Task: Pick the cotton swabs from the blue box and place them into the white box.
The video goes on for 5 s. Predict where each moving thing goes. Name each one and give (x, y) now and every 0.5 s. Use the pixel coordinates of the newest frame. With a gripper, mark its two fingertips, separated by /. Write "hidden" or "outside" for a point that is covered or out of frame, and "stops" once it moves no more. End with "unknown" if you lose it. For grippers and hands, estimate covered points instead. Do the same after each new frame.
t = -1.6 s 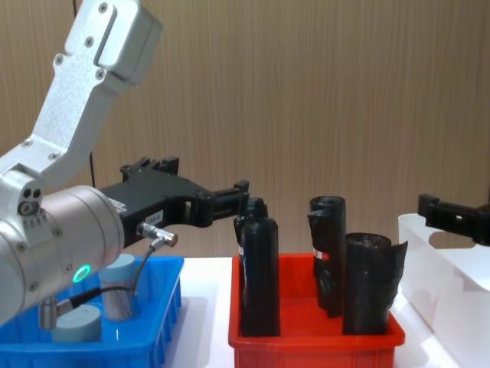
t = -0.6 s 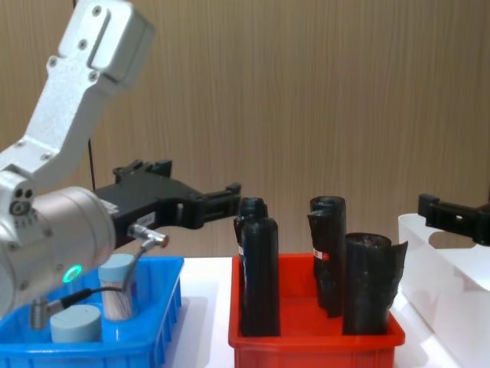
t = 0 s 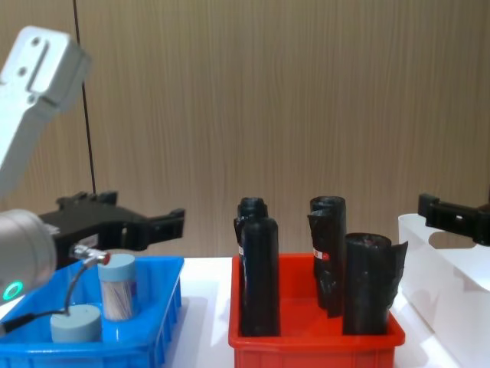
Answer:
clear jar with blue lid: (78, 342) (78, 342) (78, 342) (78, 342) (78, 342) (78, 342) (82, 329) (89, 308) (96, 287) (122, 240) (158, 213)
left gripper: (178, 221)/(111, 200) (152, 251)/(87, 235) (125, 282)/(62, 270) (109, 304)/(48, 296) (108, 316)/(49, 308) (108, 327)/(50, 320) (109, 320)/(54, 311) (112, 300)/(59, 290) (114, 279)/(64, 269) (140, 233)/(92, 221) (173, 204)/(128, 191)

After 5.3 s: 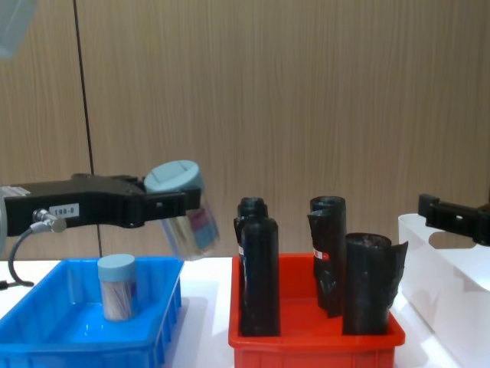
clear jar with blue lid: (182, 209) (224, 231) (242, 247) (252, 254) stops
left gripper: (194, 199)/(153, 187) (226, 215)/(188, 206) (242, 229)/(207, 219) (252, 235)/(217, 224) stops
right gripper: (424, 205)/(488, 195) (424, 205)/(488, 195) (424, 205)/(488, 195) (423, 205)/(488, 194) (401, 218)/(467, 199) (369, 246)/(424, 213) (328, 282)/(371, 241) (298, 306)/(337, 262) (279, 311)/(319, 267) (258, 314)/(299, 268) (238, 307)/(279, 261)

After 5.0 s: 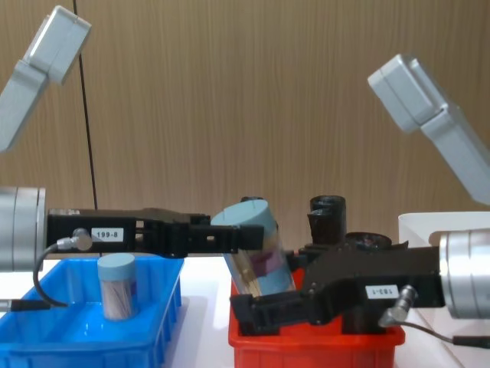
clear jar with blue lid: (254, 256) (252, 257) (248, 257) (261, 253) (300, 243) (361, 226) (438, 199) (487, 186) (488, 201) hidden hidden
left gripper: (255, 238)/(220, 225) (255, 238)/(220, 225) (257, 239)/(221, 225) (259, 240)/(222, 224) (261, 241)/(223, 224) (262, 241)/(224, 223) (262, 241)/(224, 223) (262, 241)/(224, 223) (262, 241)/(224, 223) (262, 242)/(223, 223) (265, 245)/(222, 224)
right gripper: (238, 307)/(279, 261) (232, 300)/(268, 261) (231, 296)/(264, 261) (245, 289)/(277, 257) (283, 278)/(317, 247) (341, 259)/(379, 232) (416, 229)/(453, 210) (469, 212)/(488, 200) (487, 227)/(488, 215) (484, 235)/(488, 224) (467, 236)/(488, 226)

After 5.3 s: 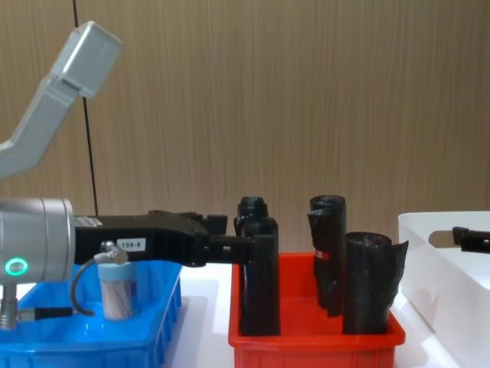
left gripper: (267, 247)/(220, 224) (267, 242)/(214, 216) (263, 229)/(202, 202) (253, 211)/(188, 184) (246, 194)/(175, 168) stops
right gripper: (457, 236)/(488, 227) (437, 228)/(488, 218) (426, 211)/(488, 201) (424, 205)/(488, 195) (423, 207)/(488, 196) (418, 216)/(485, 204) (403, 233)/(469, 219) (375, 255)/(434, 234) (354, 265)/(407, 243) (349, 267)/(394, 248) (349, 262)/(388, 246)

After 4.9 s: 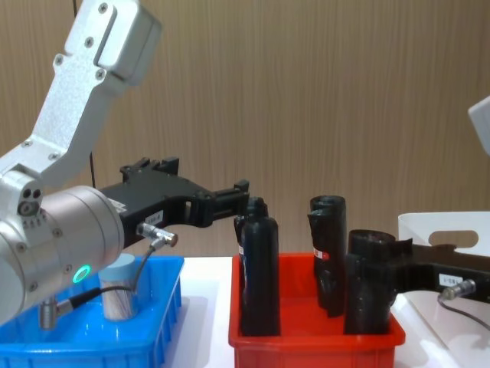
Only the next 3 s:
black trash bag roll: (371, 297) (364, 280) (382, 205) (429, 149) (466, 165) (476, 218) (484, 261)
right gripper: (350, 266)/(388, 250) (347, 245)/(385, 229) (373, 166)/(411, 151) (421, 110)/(460, 97) (457, 119)/(488, 107) (469, 152)/(488, 142) (479, 179)/(488, 170)

